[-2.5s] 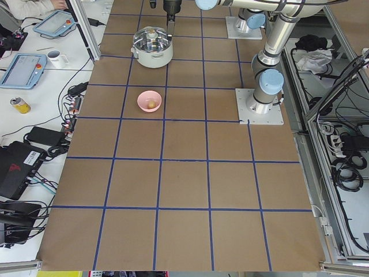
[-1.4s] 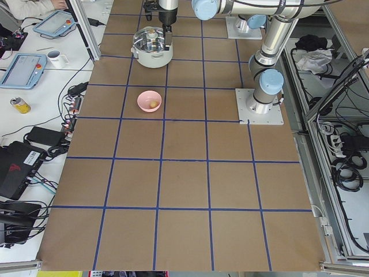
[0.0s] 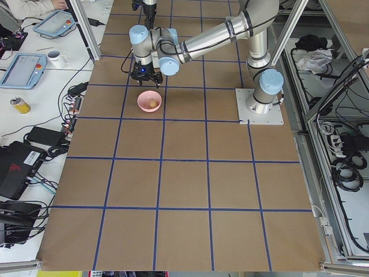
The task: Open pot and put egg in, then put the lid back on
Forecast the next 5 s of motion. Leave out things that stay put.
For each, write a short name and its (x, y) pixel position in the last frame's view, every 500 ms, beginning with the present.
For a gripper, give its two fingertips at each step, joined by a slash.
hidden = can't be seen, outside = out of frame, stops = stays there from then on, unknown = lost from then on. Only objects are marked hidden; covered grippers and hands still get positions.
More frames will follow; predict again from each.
brown egg: (153, 104) (153, 104) (153, 104) (152, 104) (152, 104) (153, 104) (153, 105) (152, 105) (151, 105) (149, 103) (144, 90)
glass pot lid: (152, 39) (152, 39) (154, 33) (158, 20) (160, 13) (161, 8) (162, 5) stops
robot's left gripper: (158, 88)/(142, 86) (156, 98)/(141, 97) (158, 102)/(145, 102) (159, 103)/(146, 103) (159, 104)/(146, 104) (159, 105)/(147, 105) (161, 106)/(149, 107) (159, 108)/(151, 108) (157, 107)/(150, 107) (154, 104)/(147, 103) (150, 92)/(143, 91)
robot's right gripper: (148, 36)/(151, 29) (151, 37)/(153, 33) (153, 34)/(155, 30) (158, 17)/(159, 13) (161, 5)/(161, 1) outside stops

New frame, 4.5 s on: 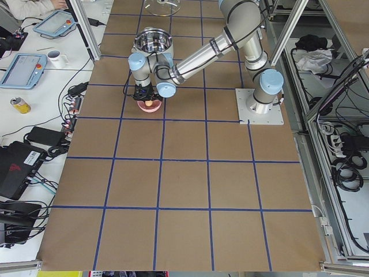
brown egg: (149, 103) (144, 90) (145, 73) (148, 54) (152, 35) (152, 39) (153, 42) (153, 44) (153, 46) (154, 45) (156, 44)
robot's left gripper: (154, 104)/(147, 103) (150, 92)/(143, 91) (149, 71)/(141, 70) (151, 49)/(143, 47) (155, 39)/(148, 38) (155, 41)/(148, 40) (156, 45)/(150, 45) (157, 48)/(150, 48) (157, 49)/(150, 48) (158, 48)/(147, 47) (158, 46)/(146, 44)

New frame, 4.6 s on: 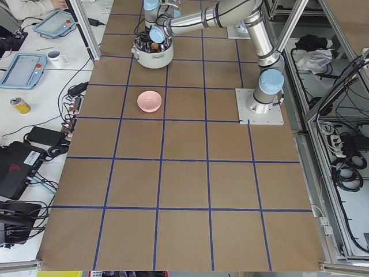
glass pot lid: (162, 5) (162, 5) (161, 7) (159, 10) (157, 15) (155, 23) (152, 31) (151, 37) (152, 39) stops
robot's left gripper: (158, 47)/(147, 46) (157, 44)/(146, 42) (151, 38)/(140, 33) (146, 47)/(134, 39) (148, 48)/(141, 35) (164, 38)/(164, 26) (162, 39)/(164, 27) (158, 40)/(160, 28) stops
robot's right gripper: (163, 2)/outside (163, 1)/outside (163, 1)/outside (161, 1)/outside (157, 11)/(158, 7) (151, 22)/(153, 18) (149, 30)/(151, 27) (150, 34)/(152, 30) (152, 35)/(154, 31) stops

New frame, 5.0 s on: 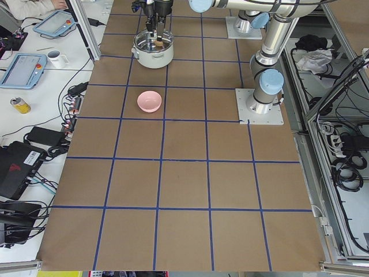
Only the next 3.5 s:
robot's right gripper: (152, 37)/(154, 33) (152, 36)/(154, 32) (152, 36)/(154, 33) (151, 36)/(153, 32) (151, 35)/(154, 28) (156, 22)/(159, 15) (163, 1)/outside outside

